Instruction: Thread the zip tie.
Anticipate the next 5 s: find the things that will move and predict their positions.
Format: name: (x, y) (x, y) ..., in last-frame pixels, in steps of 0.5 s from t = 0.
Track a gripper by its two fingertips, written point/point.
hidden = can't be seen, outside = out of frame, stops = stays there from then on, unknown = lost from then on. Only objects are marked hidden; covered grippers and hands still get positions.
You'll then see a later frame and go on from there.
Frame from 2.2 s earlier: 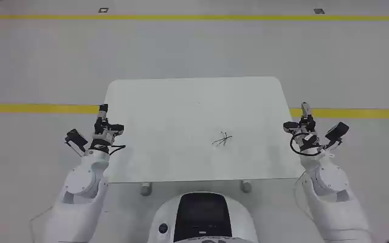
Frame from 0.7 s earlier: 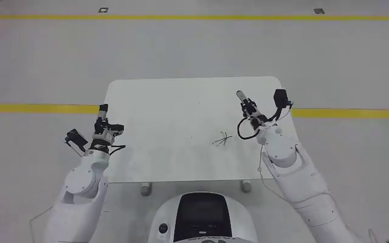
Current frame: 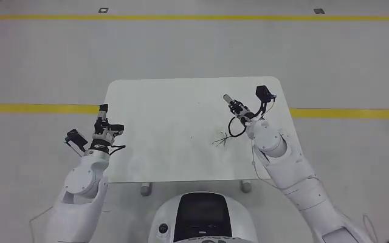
robot's right gripper: (223, 95)/(240, 111) (217, 110)/(243, 117) (214, 110)/(242, 113) (208, 123)/(237, 122) (204, 125)/(233, 124) (201, 130)/(230, 130) (200, 134)/(229, 133) (203, 134)/(231, 133) (216, 137)/(222, 137) (217, 139)/(224, 138) (218, 140)/(223, 139)

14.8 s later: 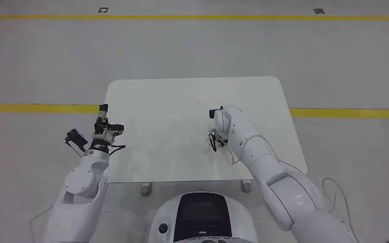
robot's right gripper: (220, 141)/(220, 141) (219, 140)/(219, 140) (219, 139)/(219, 139) (218, 135)/(218, 135) (218, 134)/(218, 134) (215, 135)/(221, 135) (215, 135)/(220, 135) (214, 138)/(219, 138) (214, 138)/(220, 138) (217, 138)/(218, 138) (218, 136)/(219, 136)

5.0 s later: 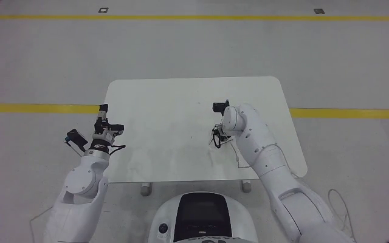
black zip tie: (221, 135) (215, 129) (210, 123) (203, 115) (199, 112) (194, 112) (191, 113) (185, 117) stops
robot's left gripper: (118, 126)/(103, 105) (118, 126)/(103, 105) (118, 126)/(103, 105) (120, 124)/(108, 103) (123, 117)/(125, 105) (132, 109)/(151, 112) (137, 109)/(164, 120) (146, 112)/(175, 132) (153, 113)/(182, 135) (161, 116)/(186, 141) (157, 115)/(182, 137)
robot's right gripper: (218, 136)/(219, 136) (215, 136)/(216, 136) (203, 124)/(203, 124) (200, 119)/(201, 119) (195, 115)/(195, 115) (190, 114)/(191, 114) (187, 115)/(187, 115) (180, 119)/(181, 119) (179, 120)/(179, 120) (182, 124)/(182, 124) (182, 121)/(182, 121)

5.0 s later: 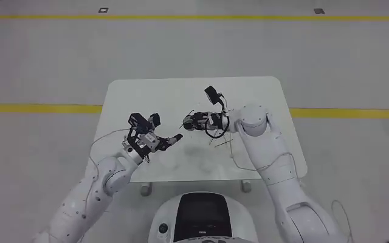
robot's left gripper: (157, 115)/(182, 137) (153, 109)/(180, 131) (158, 113)/(179, 124) (161, 117)/(179, 125) (157, 115)/(175, 123) (166, 124)/(172, 118) (166, 130)/(161, 120) (169, 130)/(162, 118) (169, 126)/(162, 113) (172, 127)/(165, 113) (175, 123)/(172, 114)

